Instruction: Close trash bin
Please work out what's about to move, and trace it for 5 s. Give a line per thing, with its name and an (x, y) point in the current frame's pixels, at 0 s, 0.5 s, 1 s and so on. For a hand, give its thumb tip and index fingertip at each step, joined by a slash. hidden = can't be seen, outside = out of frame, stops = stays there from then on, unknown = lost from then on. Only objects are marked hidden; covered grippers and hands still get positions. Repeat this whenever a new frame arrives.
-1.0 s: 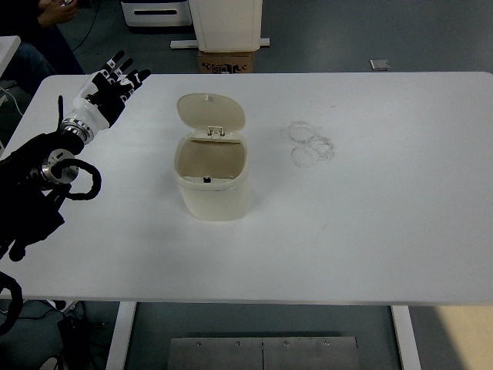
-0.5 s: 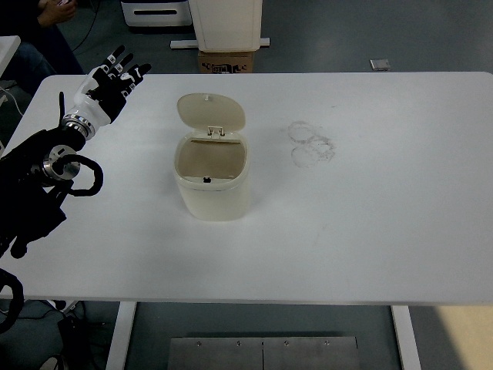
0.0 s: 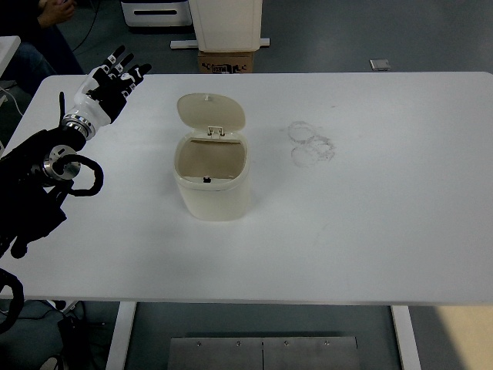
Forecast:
cream trash bin lid: (211, 113) (211, 113) (211, 113) (211, 113) (211, 113) (211, 113) (211, 116) (212, 132) (212, 145) (212, 155) (212, 156)
black and white robot hand: (150, 66)/(124, 46) (153, 64)/(126, 44) (161, 49)/(135, 29) (178, 32)/(162, 1) (199, 72)/(196, 24) (197, 109)/(212, 57) (190, 129)/(219, 77) (197, 159)/(232, 108) (201, 181)/(239, 131) (196, 195)/(233, 147) (192, 196)/(229, 148)

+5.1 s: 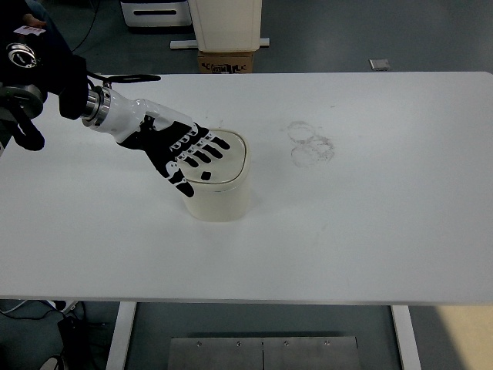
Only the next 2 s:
black and white robot hand: (192, 195)/(229, 147) (196, 106)/(212, 61) (190, 36)/(180, 0) (165, 48)/(145, 23) (150, 76)/(126, 57)

